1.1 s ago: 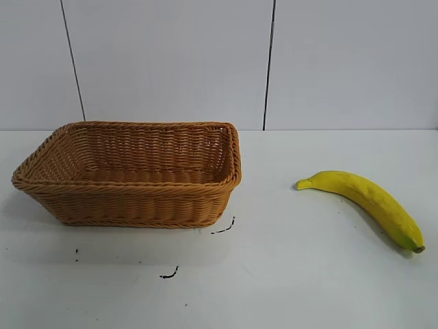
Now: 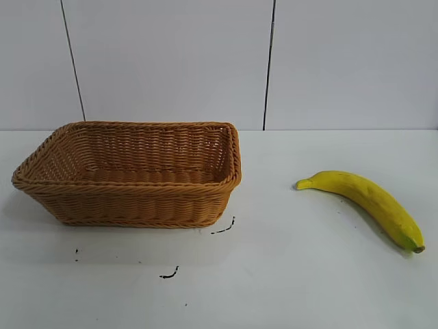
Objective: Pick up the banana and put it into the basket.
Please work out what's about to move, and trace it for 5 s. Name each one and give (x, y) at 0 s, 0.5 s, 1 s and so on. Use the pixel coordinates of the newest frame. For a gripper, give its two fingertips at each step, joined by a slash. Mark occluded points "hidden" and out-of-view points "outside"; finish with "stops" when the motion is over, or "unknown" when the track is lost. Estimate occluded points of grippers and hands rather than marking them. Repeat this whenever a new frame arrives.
yellow banana: (370, 201) (370, 201) (370, 201) (370, 201) (370, 201) (370, 201) (370, 168) (370, 86) (307, 59) (240, 76) (171, 130)
black robot gripper: outside outside (407, 121)/(436, 110) (375, 165)/(426, 153) (370, 184)/(412, 172) (365, 202)/(398, 190) (363, 180)/(391, 169) (365, 98)/(393, 86) (303, 73)/(328, 59) (237, 90)/(259, 76) (169, 144)/(190, 131)

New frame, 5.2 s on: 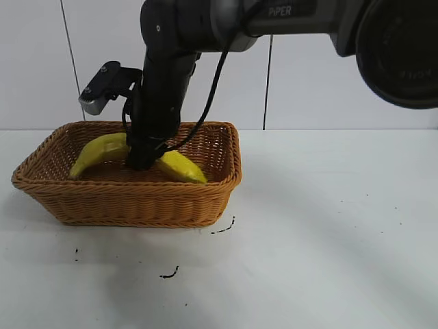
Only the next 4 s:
yellow banana: (138, 156) (142, 165) (145, 171) stops
black robot gripper: (137, 170)/(157, 158) (138, 144)/(170, 121) (150, 115)/(193, 90) (229, 85)/(278, 79) (335, 75)/(385, 76) (358, 69)/(412, 71) outside outside outside

